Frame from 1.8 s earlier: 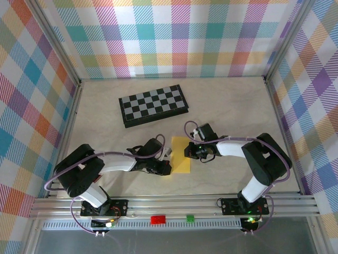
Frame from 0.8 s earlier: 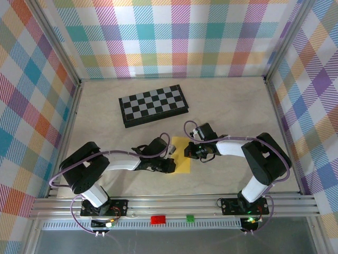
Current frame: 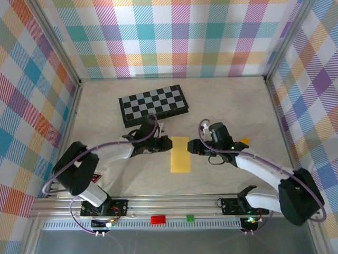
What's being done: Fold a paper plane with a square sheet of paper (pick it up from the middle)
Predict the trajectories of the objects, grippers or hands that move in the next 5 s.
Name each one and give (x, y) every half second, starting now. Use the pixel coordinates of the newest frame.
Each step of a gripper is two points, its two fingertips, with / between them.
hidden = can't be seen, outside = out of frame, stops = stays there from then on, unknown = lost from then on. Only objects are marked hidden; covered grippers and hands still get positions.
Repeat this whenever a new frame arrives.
robot's left gripper: (171, 145)/(172, 145) (177, 137)/(178, 136) (176, 141)/(176, 141) (175, 141)/(176, 140) (175, 141)/(176, 140) (175, 141)/(176, 141) (176, 141)/(176, 141) (176, 141)/(177, 141) (173, 139)/(179, 138) (164, 139)/(171, 139) (170, 148)/(176, 150)
robot's right gripper: (188, 147)/(194, 147) (194, 156)/(202, 158) (188, 164)/(196, 168) (182, 163)/(189, 166) (184, 162)/(192, 166) (183, 164)/(189, 167) (182, 156)/(187, 159) (184, 154)/(186, 155) (185, 152)/(185, 153) (184, 147)/(185, 148) (185, 149)/(185, 149)

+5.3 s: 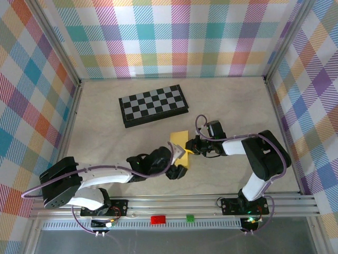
robot's left gripper: (177, 159)/(185, 167) (180, 158)/(189, 172) (181, 156)/(187, 166) (184, 160)/(184, 161) (183, 156)/(183, 156) (183, 157)/(183, 157) (180, 157)/(182, 159) (180, 160)/(181, 160) (179, 156)/(181, 157) (180, 155)/(180, 155) (183, 156)/(183, 156)
robot's right gripper: (184, 148)/(185, 149) (184, 147)/(184, 148) (184, 147)/(185, 148) (183, 146)/(185, 147) (193, 143)/(198, 145) (202, 147)/(209, 150) (195, 159)/(198, 160) (192, 158)/(195, 159) (190, 161)/(193, 162) (188, 162)/(189, 163) (193, 159)/(194, 159)

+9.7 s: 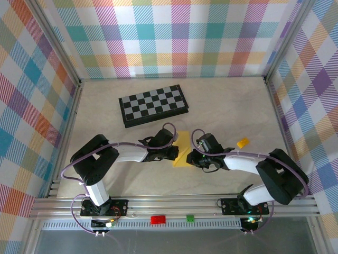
robot's right gripper: (187, 161)/(189, 161) (186, 161)/(188, 162) (186, 161)/(188, 162) (186, 161)/(188, 161) (186, 161)/(188, 161) (186, 161)/(188, 161) (186, 161)/(188, 161) (186, 161)/(188, 161) (186, 160)/(188, 161) (185, 156)/(187, 157) (182, 149)/(182, 149)

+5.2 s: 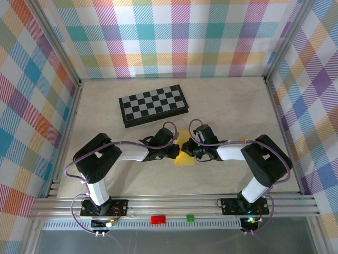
robot's right gripper: (182, 150)/(182, 150) (185, 152)/(185, 152) (189, 150)/(190, 150) (190, 145)/(191, 145) (193, 149)/(194, 149) (192, 147)/(193, 147) (192, 144)/(193, 145) (189, 147)/(190, 147) (190, 150)/(191, 150) (191, 147)/(192, 147) (192, 145)/(192, 146)

